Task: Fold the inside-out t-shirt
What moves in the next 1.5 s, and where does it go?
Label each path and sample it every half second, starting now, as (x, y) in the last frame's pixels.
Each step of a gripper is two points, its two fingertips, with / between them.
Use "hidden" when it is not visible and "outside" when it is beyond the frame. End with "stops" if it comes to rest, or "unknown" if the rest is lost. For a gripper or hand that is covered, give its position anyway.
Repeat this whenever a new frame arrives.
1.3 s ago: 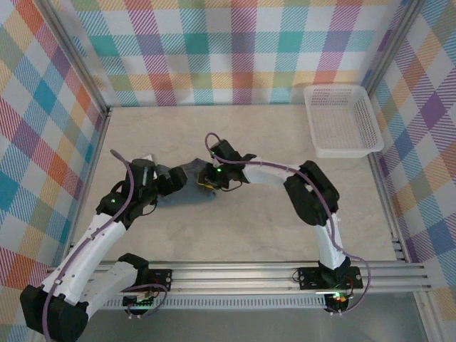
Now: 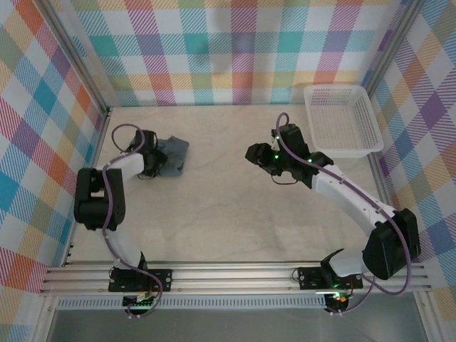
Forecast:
grey-blue t-shirt: (162, 156) (151, 124) (144, 122) (144, 122)
robot's left gripper: (155, 169)/(161, 160) (148, 136)/(153, 128) (139, 138)/(146, 126) (146, 180)/(166, 174)
robot's right gripper: (248, 155)/(258, 161) (255, 154)/(265, 161) (282, 152)/(301, 161) (305, 174)/(331, 177)

